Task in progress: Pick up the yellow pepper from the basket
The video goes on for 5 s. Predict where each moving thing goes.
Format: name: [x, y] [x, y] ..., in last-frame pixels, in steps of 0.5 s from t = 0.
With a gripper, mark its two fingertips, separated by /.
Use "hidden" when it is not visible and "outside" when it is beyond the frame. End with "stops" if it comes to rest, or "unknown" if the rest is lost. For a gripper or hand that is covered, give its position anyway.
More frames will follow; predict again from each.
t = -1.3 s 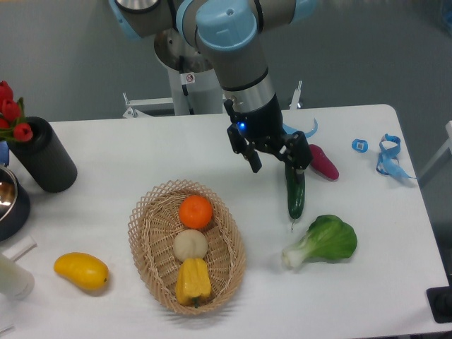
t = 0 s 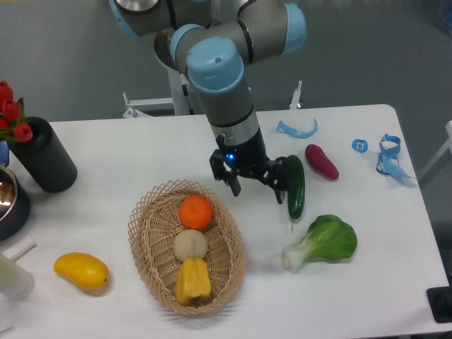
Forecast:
gripper: [281, 199]/[241, 191] [265, 226]/[220, 229] [221, 258]/[178, 257] [211, 278]/[168, 275] [212, 280]/[169, 277] [212, 279]/[169, 277] [212, 279]/[171, 277] [213, 279]/[172, 277] [217, 278]/[176, 277] [212, 280]/[180, 279] [204, 282]/[189, 282]

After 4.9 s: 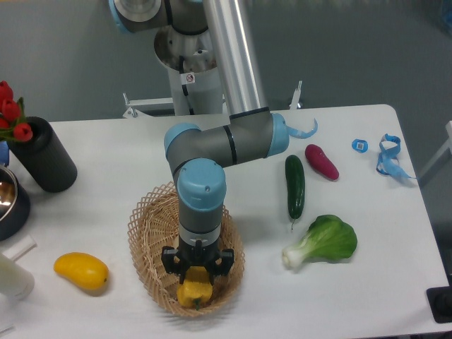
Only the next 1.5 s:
yellow bell pepper: [195, 285] [238, 271] [281, 258] [323, 244]
gripper: [205, 282]/[189, 281] [245, 269]/[229, 267] [329, 246]/[312, 244] [335, 242]/[318, 240]

